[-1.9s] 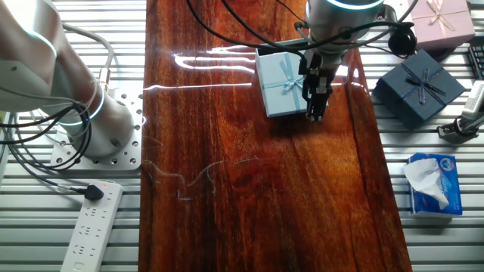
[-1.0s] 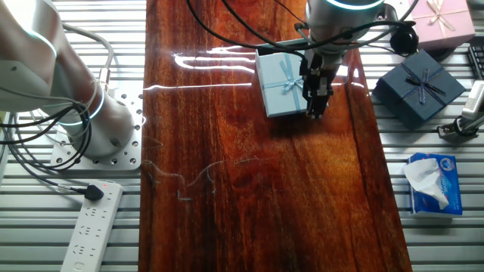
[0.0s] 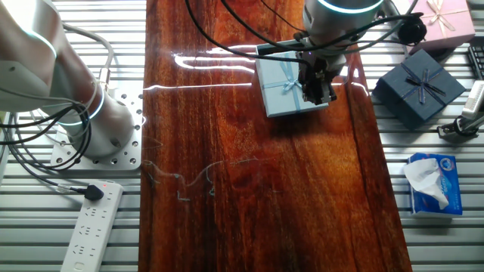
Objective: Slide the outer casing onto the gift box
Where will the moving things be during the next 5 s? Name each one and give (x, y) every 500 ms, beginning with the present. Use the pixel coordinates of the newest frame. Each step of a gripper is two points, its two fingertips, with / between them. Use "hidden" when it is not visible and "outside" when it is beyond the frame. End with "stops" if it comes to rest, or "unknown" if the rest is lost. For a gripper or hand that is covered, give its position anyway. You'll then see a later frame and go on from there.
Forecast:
gripper: (308, 98)/(308, 98) (308, 98)/(308, 98) (308, 101)/(308, 101) (309, 109)/(309, 109) (310, 115)/(310, 115) (308, 120)/(308, 120) (308, 118)/(308, 118) stops

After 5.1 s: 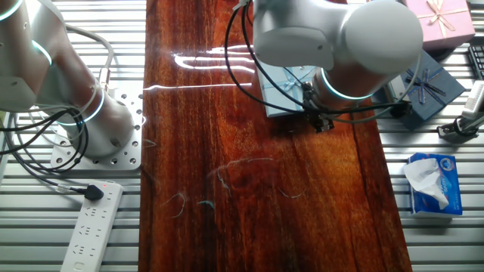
light blue gift box lid with ribbon: (292, 82) (292, 82) (292, 82) (292, 80) (291, 79) (291, 77) (290, 75) (290, 73) stops
gripper: (308, 115)/(308, 115) (309, 114)/(309, 114) (308, 113)/(308, 113) (309, 112)/(309, 112) (308, 110)/(308, 110) (308, 108)/(308, 108) (307, 105)/(307, 105) (307, 103)/(307, 103) (307, 101)/(307, 101) stops

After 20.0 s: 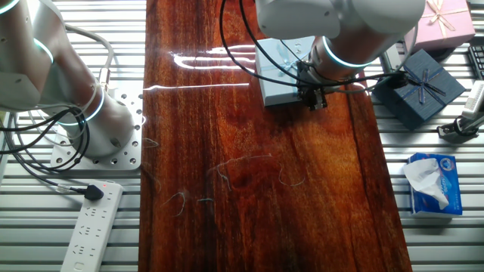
gripper: (301, 96)/(301, 96) (301, 96)/(301, 96) (301, 95)/(301, 95) (301, 94)/(301, 94) (301, 94)/(301, 94) (301, 93)/(301, 93) (300, 87)/(300, 87) (302, 76)/(302, 76) stops

